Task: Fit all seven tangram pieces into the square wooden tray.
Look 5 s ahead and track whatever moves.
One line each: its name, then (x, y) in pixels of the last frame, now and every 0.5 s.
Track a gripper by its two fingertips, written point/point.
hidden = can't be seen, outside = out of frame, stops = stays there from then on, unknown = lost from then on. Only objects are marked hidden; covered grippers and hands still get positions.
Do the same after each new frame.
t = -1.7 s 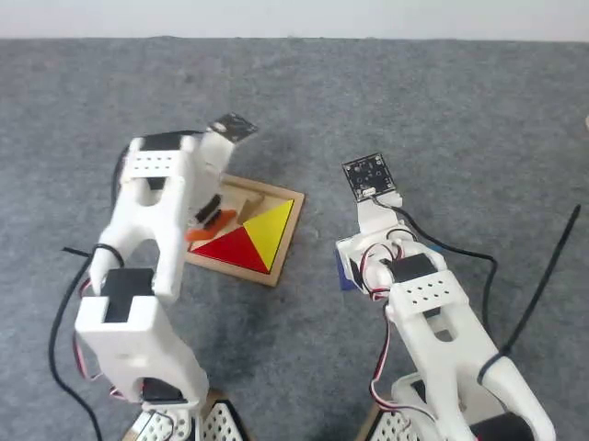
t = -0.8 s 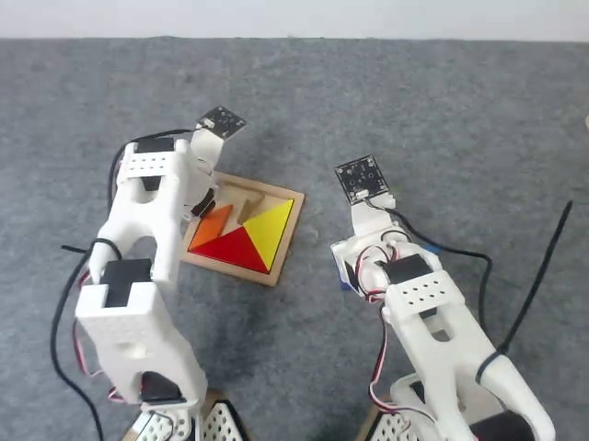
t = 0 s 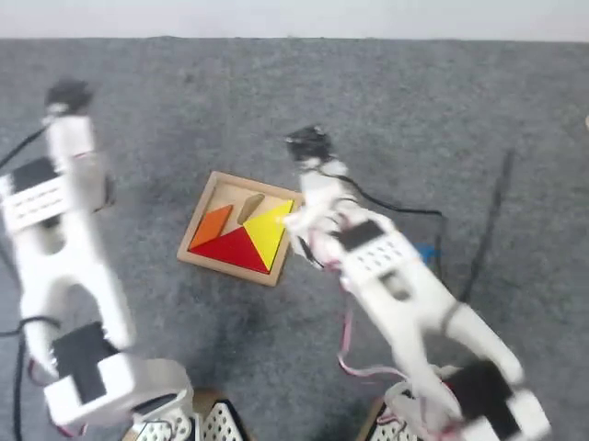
small tan triangle: (249, 208) hidden hidden (251, 211) (251, 212) hidden hidden hidden hidden (230, 221) (230, 221)
left gripper: (98, 209)/(104, 204) (82, 244)/(89, 238) (70, 272)/(76, 265) (70, 272)/(76, 265) (70, 272)/(76, 265) (70, 272)/(76, 265) (70, 272)/(76, 265) (74, 271)/(81, 263) (97, 264)/(104, 256) (120, 257)/(127, 248) (138, 266)/(145, 258)
right gripper: (329, 254)/(321, 238) (291, 233)/(283, 218) (261, 218)/(254, 203) (269, 217)/(265, 203) (271, 214)/(267, 201) (253, 224)/(247, 211) (251, 226)/(245, 213) (248, 234)/(242, 222) (312, 218)/(307, 205) (376, 203)/(373, 187) (394, 277)/(381, 253)

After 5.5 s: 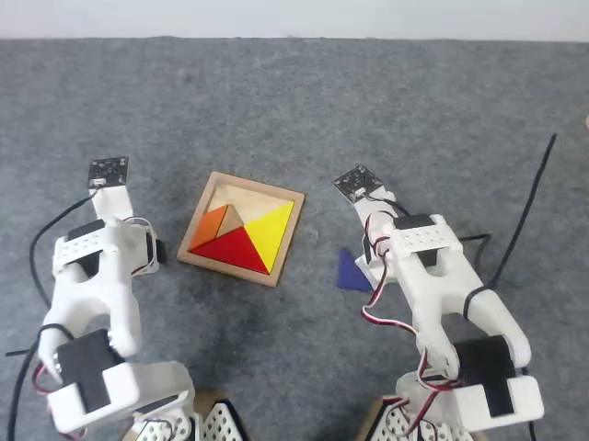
right gripper: (395, 276)/(380, 255) (349, 257)/(335, 236) (303, 238)/(289, 217) (258, 220)/(244, 198) (258, 220)/(242, 196) (258, 220)/(241, 195) (272, 213)/(257, 188) (350, 224)/(337, 198) (411, 258)/(406, 229) (423, 270)/(425, 244) (421, 266)/(427, 246)

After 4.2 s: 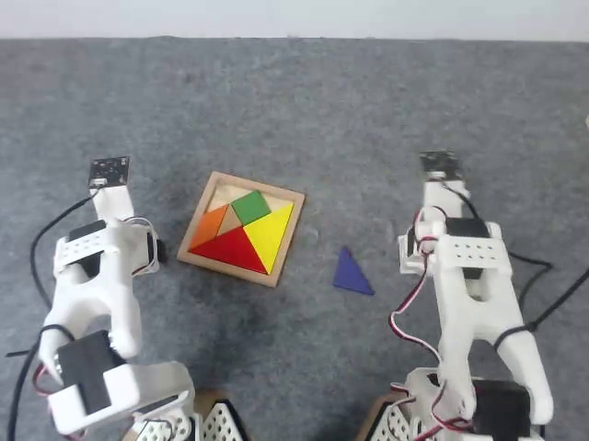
small blue triangle: hidden hidden hidden (423, 257) (421, 258) hidden hidden hidden hidden hidden (269, 201)
right gripper: (424, 272)/(423, 243) (422, 268)/(426, 245) (420, 265)/(428, 246) (418, 262)/(429, 248) (417, 263)/(428, 249) (363, 229)/(362, 213) (292, 211)/(281, 198) (279, 206)/(264, 198) (275, 208)/(259, 200) (285, 208)/(267, 196) (317, 228)/(303, 209)

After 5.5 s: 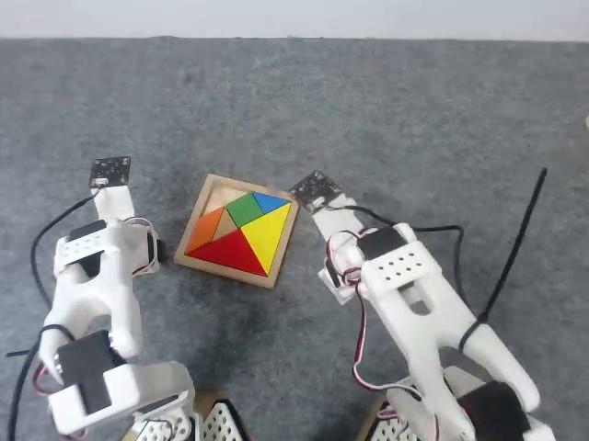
right gripper: (360, 287)/(344, 266) (332, 298)/(318, 277) (338, 292)/(325, 270) (339, 292)/(328, 271) (339, 287)/(330, 265) (337, 281)/(332, 258) (332, 272)/(332, 249) (325, 262)/(330, 238) (322, 258)/(330, 234) stops

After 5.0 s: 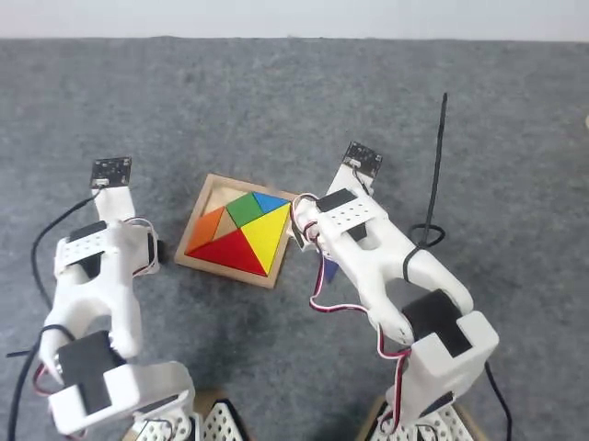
purple triangle: (330, 263) (323, 270) (317, 277) (311, 282) (311, 284) (311, 286) (309, 285) (289, 266) (247, 212) hidden hidden
left gripper: (138, 266)/(145, 258) (138, 266)/(145, 258) (138, 266)/(145, 258) (138, 266)/(145, 258) (138, 266)/(145, 258) (138, 266)/(145, 258) (138, 266)/(145, 258) (129, 269)/(136, 261) (85, 282)/(92, 274) (70, 288)/(76, 279) (69, 288)/(75, 280)
right gripper: (322, 256)/(333, 235) (317, 262)/(324, 240) (311, 268)/(314, 244) (305, 275)/(304, 252) (302, 283)/(301, 262) (304, 283)/(304, 265) (302, 281)/(305, 266) (284, 263)/(289, 248) (246, 213)/(253, 198) (228, 190)/(237, 176) (222, 188)/(231, 175)

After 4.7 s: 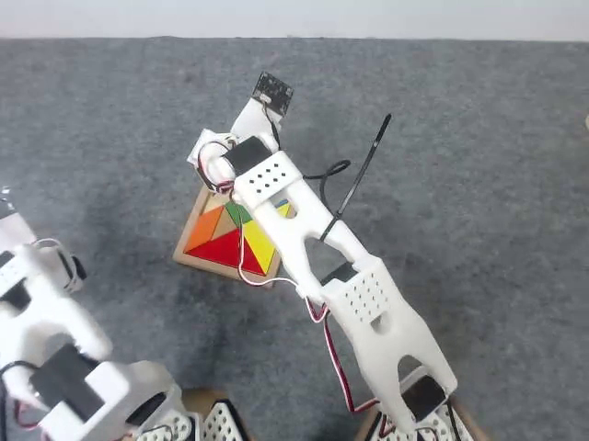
left gripper: (70, 288)/(76, 279) (68, 289)/(75, 280) (67, 290)/(73, 282) (64, 292)/(70, 284) stops
right gripper: (224, 183)/(233, 169) (221, 192)/(230, 179) (218, 199)/(228, 186) (217, 198)/(228, 186) (216, 198)/(227, 185) (217, 199)/(227, 185) (218, 200)/(229, 184) (218, 199)/(230, 182) (218, 197)/(230, 180) (217, 196)/(229, 178) (216, 203)/(224, 184)

